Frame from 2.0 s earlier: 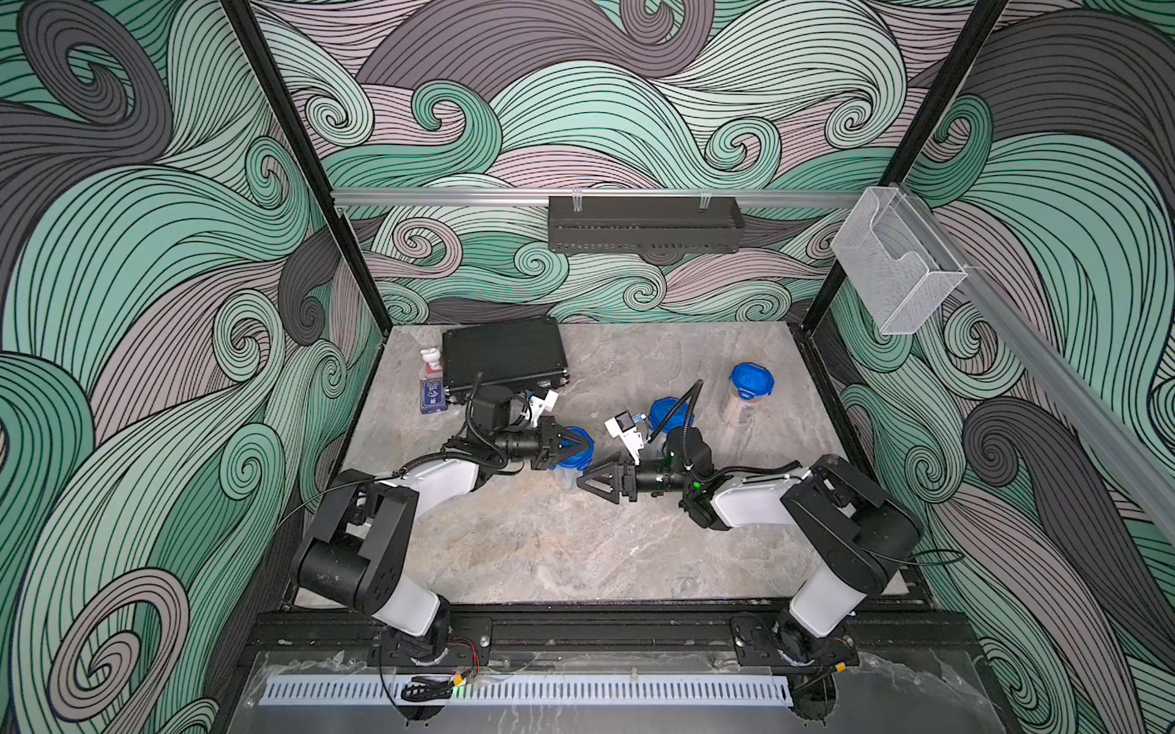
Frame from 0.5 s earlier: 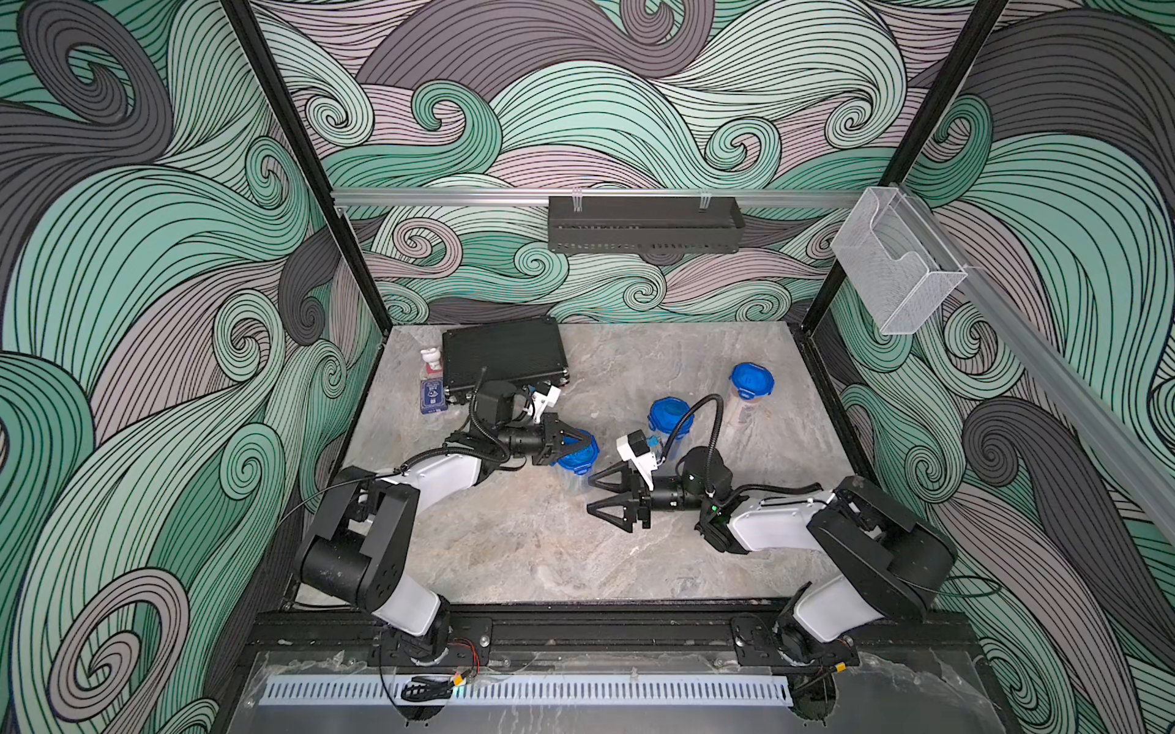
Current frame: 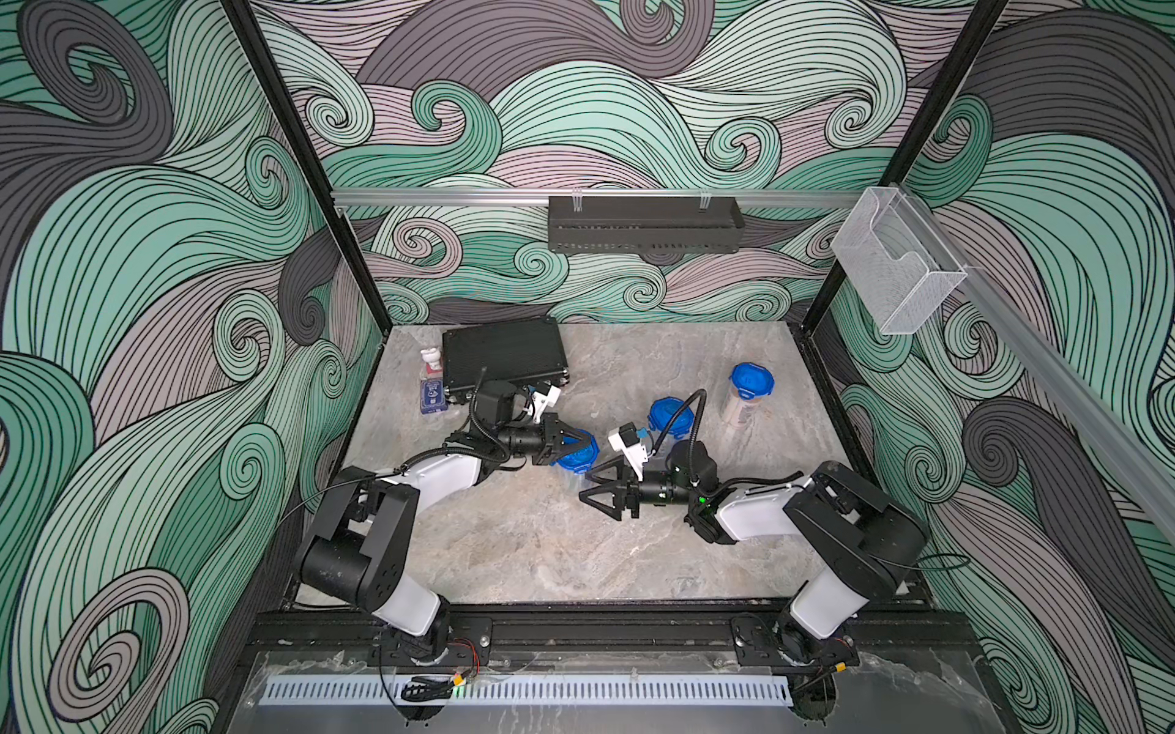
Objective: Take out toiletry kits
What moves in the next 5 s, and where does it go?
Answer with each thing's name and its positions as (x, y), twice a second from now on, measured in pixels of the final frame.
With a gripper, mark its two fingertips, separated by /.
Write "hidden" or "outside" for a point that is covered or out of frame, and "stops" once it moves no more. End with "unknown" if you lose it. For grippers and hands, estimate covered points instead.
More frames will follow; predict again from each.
robot's left gripper: (586, 447)/(587, 445) (587, 446)/(588, 445) (588, 447)/(589, 446) (589, 447)/(590, 446) (590, 447)/(591, 446) (575, 437)/(590, 429) (535, 481)/(559, 473) (554, 510)/(563, 506) (552, 496)/(563, 493) (548, 484)/(560, 479) (520, 483)/(538, 475)
robot's right gripper: (580, 495)/(586, 475) (577, 490)/(583, 474) (574, 497)/(578, 479) (574, 511)/(577, 486) (567, 528)/(559, 492) (602, 484)/(606, 445) (598, 464)/(619, 444) (575, 445)/(600, 436) (576, 466)/(600, 456) (575, 496)/(596, 484) (587, 506)/(607, 487)

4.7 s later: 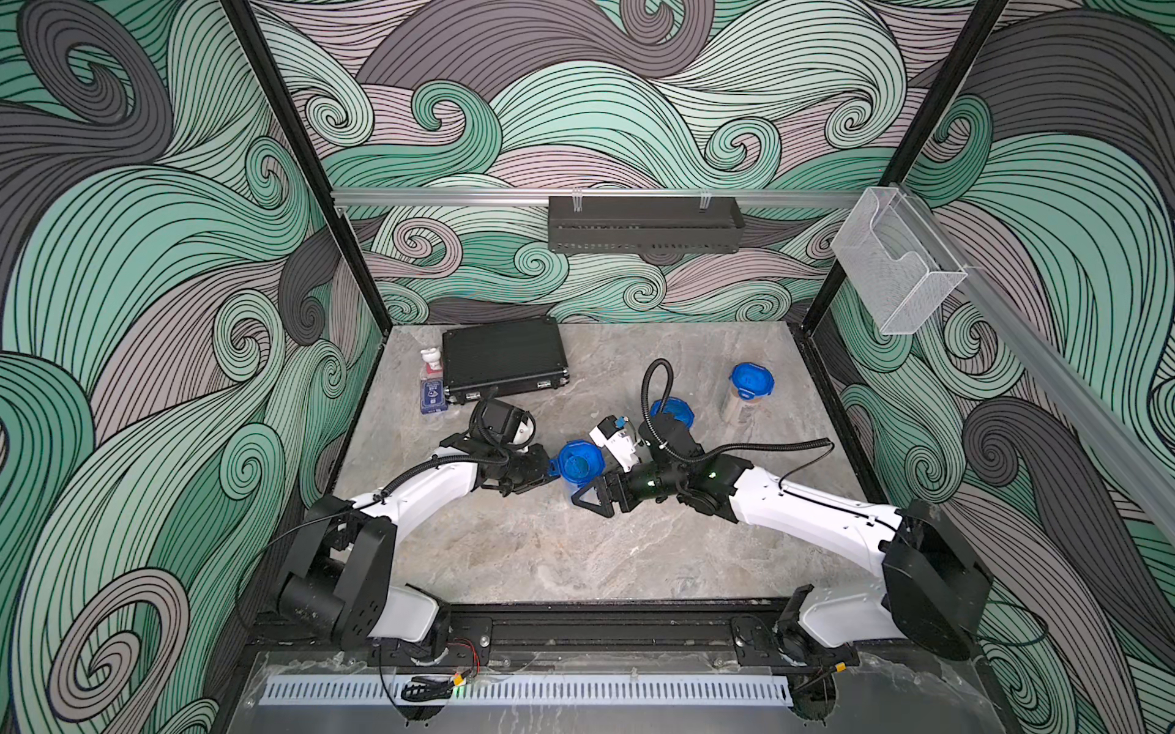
robot's left gripper: (544, 480)/(558, 474) (519, 470)/(536, 462) (587, 437)/(589, 435) (596, 450)/(597, 448) (596, 452)/(597, 451) stops
robot's right gripper: (573, 500)/(594, 487) (599, 510)/(619, 489) (605, 517)/(620, 490) (604, 516)/(619, 487) (602, 514)/(619, 486) (596, 511)/(612, 485) (580, 499)/(597, 480) (575, 508)/(591, 489) (566, 509)/(582, 488) (563, 511)/(578, 488) (565, 521)/(575, 492)

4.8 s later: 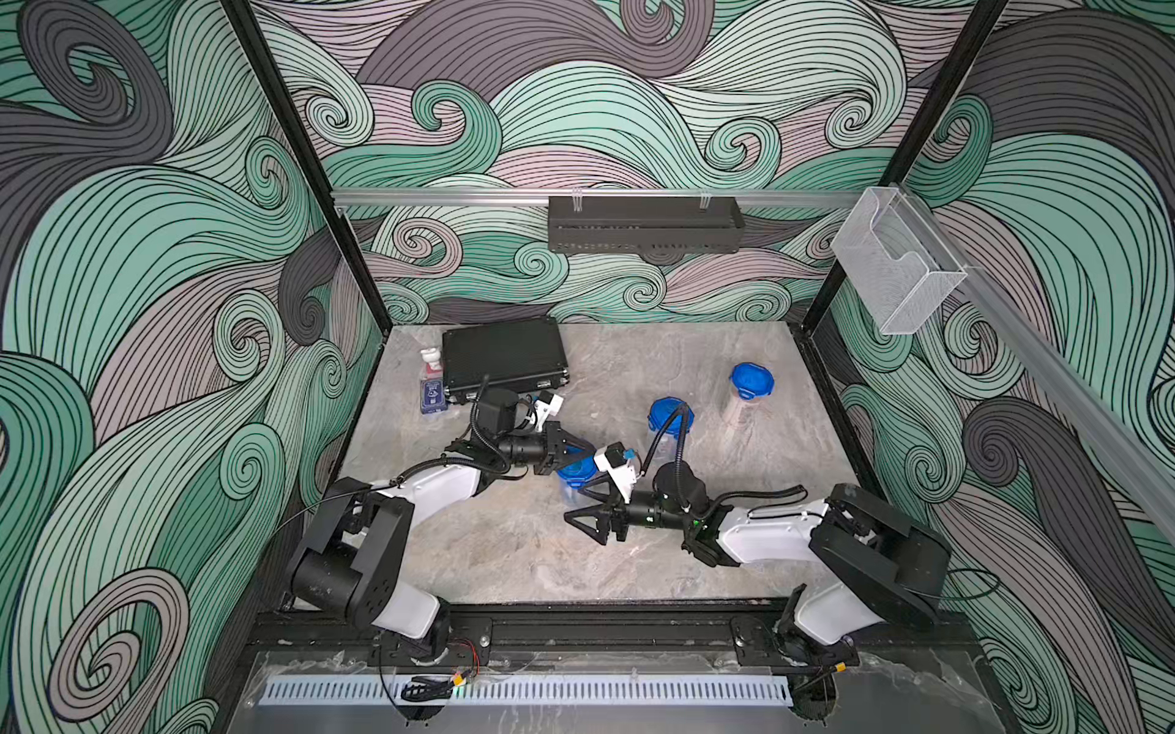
robot's left gripper: (590, 457)/(591, 456) (590, 457)/(591, 456) (590, 454)/(591, 453) (583, 452)/(588, 449) (560, 437)/(580, 427) (470, 457)/(504, 445) (439, 467)/(484, 454) stops
robot's right gripper: (564, 517)/(576, 491) (564, 539)/(565, 501) (572, 555)/(567, 508) (594, 555)/(590, 501) (601, 541)/(608, 491) (604, 505)/(622, 462) (583, 538)/(587, 491) (567, 509)/(570, 477) (565, 503)/(568, 479) (566, 485)/(567, 483) (578, 474)/(578, 472)

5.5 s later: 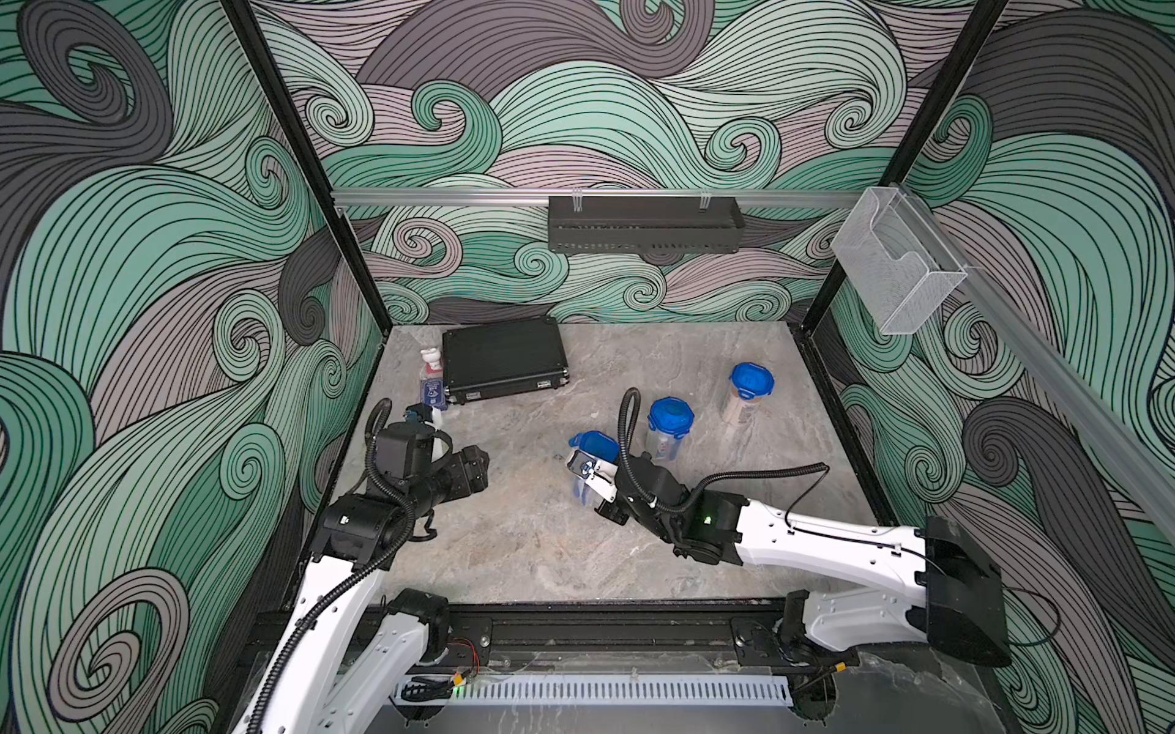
blue clip lid: (595, 450) (595, 454) (609, 460) (632, 467) (655, 475) (629, 490) (618, 479) (622, 488) stops
clear container with toiletries: (589, 472) (592, 477) (593, 480) (593, 482) (593, 484) (592, 484) (587, 484) (587, 484) (587, 484) (587, 484) (562, 473)
small round green-and-white toiletry: hidden hidden hidden hidden (591, 479) (590, 479) (586, 481) (585, 481) (585, 480) (584, 479) (555, 458)
robot's right gripper: (591, 468)/(592, 466) (591, 480)/(592, 478) (594, 477)/(595, 475) (630, 460)/(631, 459) (670, 474)/(672, 473) (644, 481)/(646, 480) (623, 475)/(646, 473) (619, 498)/(647, 475) (592, 536)/(616, 497) (571, 514)/(597, 477) (564, 508)/(583, 479)

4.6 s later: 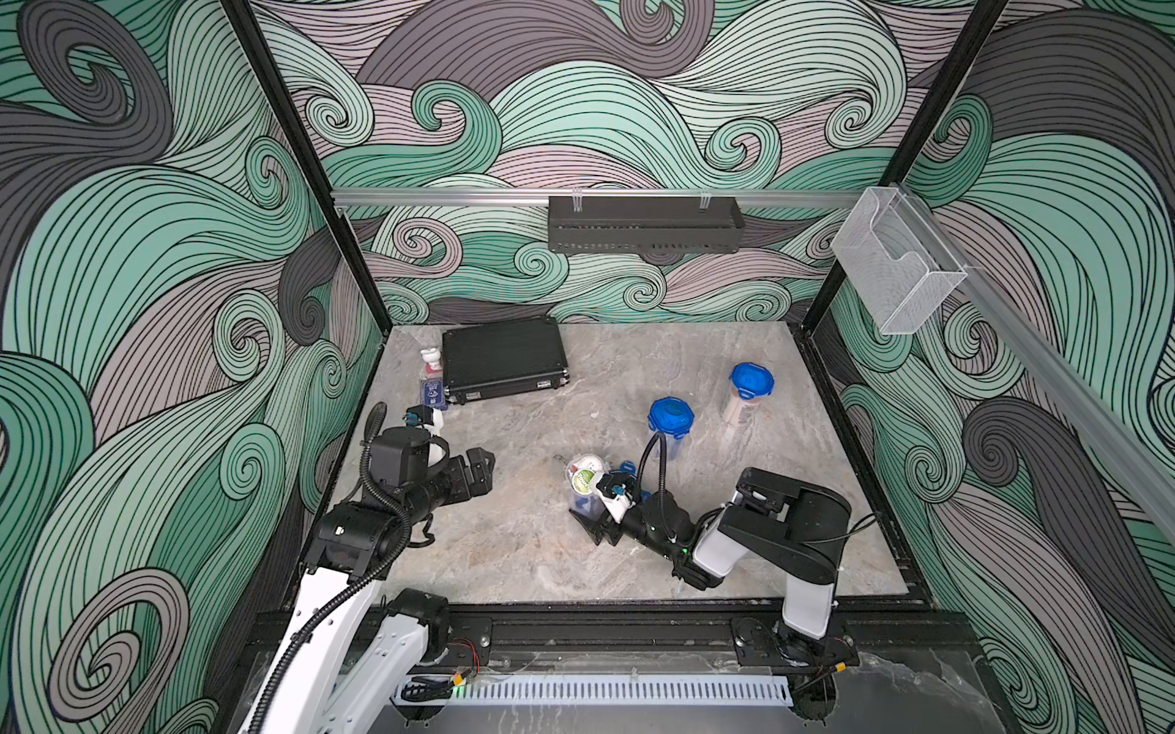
clear container with toiletries: (587, 484) (555, 470) (523, 455) (491, 467) (471, 451) (451, 453) (458, 437) (459, 424) (461, 418) (463, 413) (460, 425)
small round green-and-white toiletry: (584, 479) (548, 453) (512, 428) hidden hidden (466, 420) (466, 420) hidden hidden hidden hidden
robot's left gripper: (442, 469)/(491, 457) (442, 469)/(491, 457) (432, 468)/(482, 455) (414, 469)/(468, 456) (413, 470)/(466, 456) (407, 471)/(461, 457) (390, 462)/(449, 446) (395, 471)/(445, 444) (418, 460)/(458, 437) (424, 446)/(456, 430) (424, 448)/(458, 432)
robot's right gripper: (570, 511)/(595, 477) (561, 509)/(579, 479) (519, 479)/(537, 456) (475, 483)/(498, 485) (448, 455)/(464, 478) (429, 450)/(434, 481) (441, 425)/(437, 455) (444, 415)/(438, 445) (446, 410)/(438, 439) (453, 407)/(444, 436) (456, 407)/(447, 437)

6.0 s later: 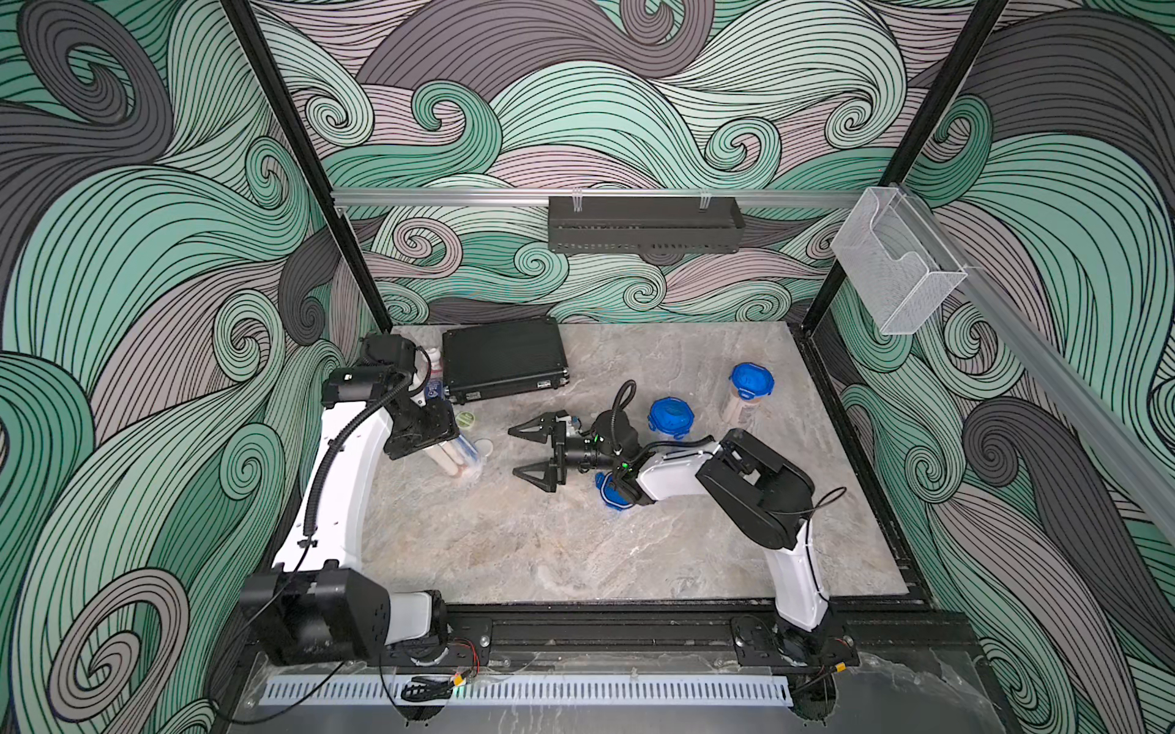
clear container with toiletries: (455, 450) (463, 456) (469, 466) (474, 473) (472, 473) (470, 472) (462, 447) (460, 446) (469, 430) (481, 430) (488, 428)
robot's left gripper: (419, 447)/(456, 433) (426, 442)/(464, 434) (435, 457)/(471, 451) (449, 471)/(484, 465) (444, 472)/(485, 465) (444, 465)/(485, 460) (443, 455)/(478, 452) (439, 437)/(476, 432) (433, 417)/(472, 411) (438, 424)/(475, 415) (456, 427)/(484, 410)
robot's right gripper: (510, 432)/(514, 470) (519, 472)/(539, 494) (543, 472)/(565, 486) (551, 465)/(573, 479) (554, 470)/(576, 484) (556, 475)/(578, 489) (558, 477)/(580, 492) (559, 480)/(582, 495) (558, 484)/(579, 493) (553, 484)/(560, 468) (549, 460)/(552, 439)

